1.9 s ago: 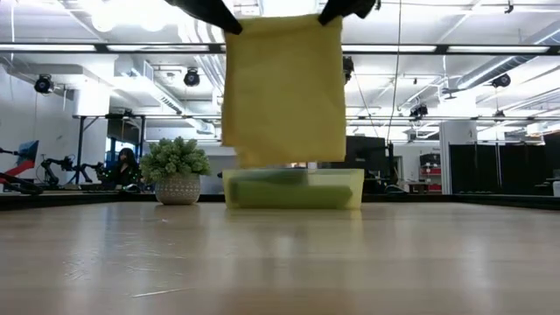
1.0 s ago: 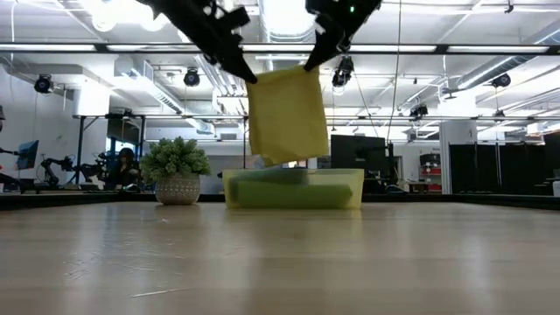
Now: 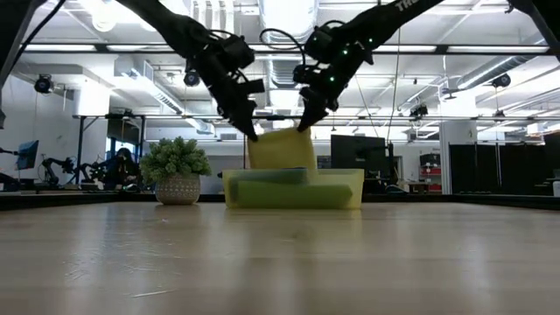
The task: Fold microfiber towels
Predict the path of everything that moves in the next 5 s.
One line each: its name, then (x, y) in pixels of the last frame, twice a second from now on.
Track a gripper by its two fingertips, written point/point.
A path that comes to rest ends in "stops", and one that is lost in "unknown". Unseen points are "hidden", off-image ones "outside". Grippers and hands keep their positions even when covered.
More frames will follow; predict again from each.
yellow microfiber towel: (281, 154) (272, 164) (267, 164) (267, 167) (267, 170) (267, 173) (266, 176) (265, 180) (259, 180) stops
translucent yellow bin: (293, 189) (293, 189) (295, 189) (295, 189) (295, 189) (295, 189) (294, 189) (290, 189) (285, 188) stops
robot's left gripper: (256, 135)/(256, 135) (243, 158)/(243, 158) (240, 155)/(240, 155) (241, 157)/(241, 157) (234, 155)/(235, 153) (258, 151)/(258, 151) (253, 179)/(253, 179) (251, 152)/(251, 152) (252, 186)/(252, 186) (258, 160)/(258, 160) (243, 182)/(243, 182)
robot's right gripper: (300, 128)/(300, 128) (297, 152)/(297, 152) (290, 154)/(290, 154) (295, 157)/(295, 157) (305, 154)/(308, 157) (281, 147)/(282, 149) (293, 182)/(293, 182) (300, 162)/(300, 162) (291, 188)/(291, 188) (284, 168)/(284, 168) (281, 185)/(281, 185)

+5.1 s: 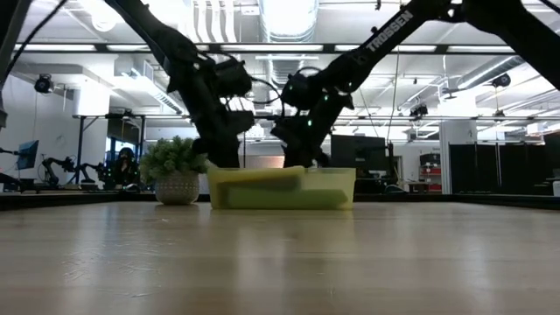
teal microfiber towel: hidden hidden hidden hidden hidden hidden (526, 192) (473, 162) (451, 157) (432, 158) (413, 159)
robot's left gripper: (239, 178)/(239, 178) (230, 107)/(230, 107) (193, 74)/(193, 74) (194, 91)/(194, 91) (191, 96)/(191, 96) (200, 99)/(200, 99) (257, 49)/(257, 49) (323, 58)/(322, 34) (349, 82)/(352, 55) (361, 85)/(362, 63) (353, 77)/(337, 46)
robot's right gripper: (282, 182)/(282, 182) (305, 113)/(305, 113) (407, 93)/(407, 93) (550, 160)/(556, 172) outside outside (529, 156)/(529, 156) (421, 64)/(421, 64) (406, 30)/(406, 30) outside outside

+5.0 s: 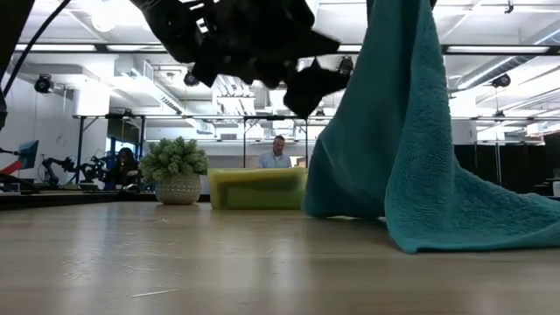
teal microfiber towel: (413, 159) (451, 131) (463, 120) (495, 142) (521, 162) (497, 145) (486, 147) (467, 141) (450, 133) (420, 133) (347, 112)
robot's left gripper: (353, 77)/(337, 46) (353, 81)/(343, 53) (387, 29)/outside outside outside outside (453, 27)/outside (413, 135)/(409, 104) (377, 169)/(377, 168) (303, 106)/(303, 106) (253, 64)/(253, 64)
robot's right gripper: outside outside outside outside outside outside outside outside outside outside (390, 6)/(390, 6)

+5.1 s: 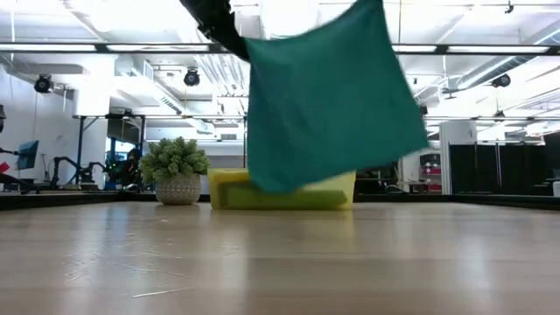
teal microfiber towel: (331, 107) (302, 96) (293, 128) (326, 154) (350, 177) (357, 179) (355, 193) (348, 196) (342, 194) (338, 199) (336, 210)
robot's left gripper: (248, 57)/(248, 57) (230, 48)/(230, 48) (198, 98)/(198, 98) (183, 143)/(183, 143) (152, 154)/(152, 154) (142, 135)/(142, 135) (166, 171)/(166, 171) (184, 172)/(184, 172) (209, 169)/(209, 169) (217, 171)/(217, 171) (220, 171)/(224, 174)
robot's right gripper: (378, 1)/(378, 1) (367, 18)/(367, 18) (390, 81)/(390, 81) (473, 142)/(473, 142) outside outside (539, 147)/(539, 147) (463, 148)/(463, 148) (466, 164)/(466, 164) (451, 172)/(451, 172) (429, 154)/(437, 159)

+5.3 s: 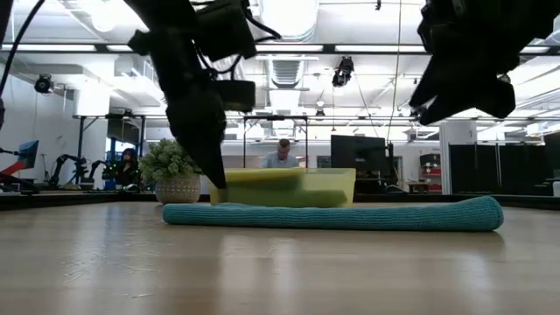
teal microfiber towel: (334, 216) (337, 217) (331, 226) (322, 226) (324, 225) (309, 222) (284, 220) (321, 223) (357, 227) stops
robot's left gripper: (221, 183)/(221, 184) (225, 219)/(225, 219) (206, 217)/(206, 217) (277, 132)/(277, 132) (399, 168)/(399, 168) (342, 217)/(342, 217) (308, 165)/(308, 165) (294, 234)/(294, 234) (382, 78)/(382, 78) (270, 23)/(270, 23) (232, 161)/(204, 161)
robot's right gripper: (414, 109)/(422, 124) (413, 185)/(413, 186) (437, 219)/(437, 219) (395, 68)/(395, 68) outside outside (506, 23)/(506, 23) (523, 25)/(523, 25) outside outside (411, 119)/(408, 121)

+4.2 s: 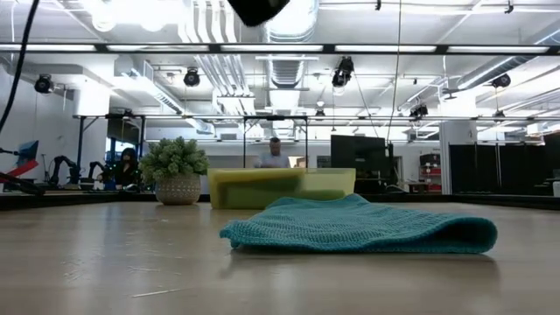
teal microfiber towel: (357, 227) (357, 227) (357, 227) (357, 227) (349, 227) (339, 227) (334, 227) (334, 227) (334, 228) (334, 220) (333, 207)
robot's left gripper: outside (243, 87)/(238, 85) (226, 183)/(181, 179) (197, 213)/(153, 213) (207, 170)/(191, 157) (213, 168)/(181, 167) (230, 200)/(181, 227) (224, 287)/outside outside outside (231, 240)/(231, 240)
robot's right gripper: outside (440, 47)/(440, 47) (431, 133)/(415, 139) (545, 184)/(450, 167) (501, 264)/(429, 214) (475, 295)/(413, 234) (499, 294)/(429, 234) (524, 305)/(434, 235) (462, 304)/(401, 251) (434, 284)/(423, 274) (417, 243)/(416, 243)

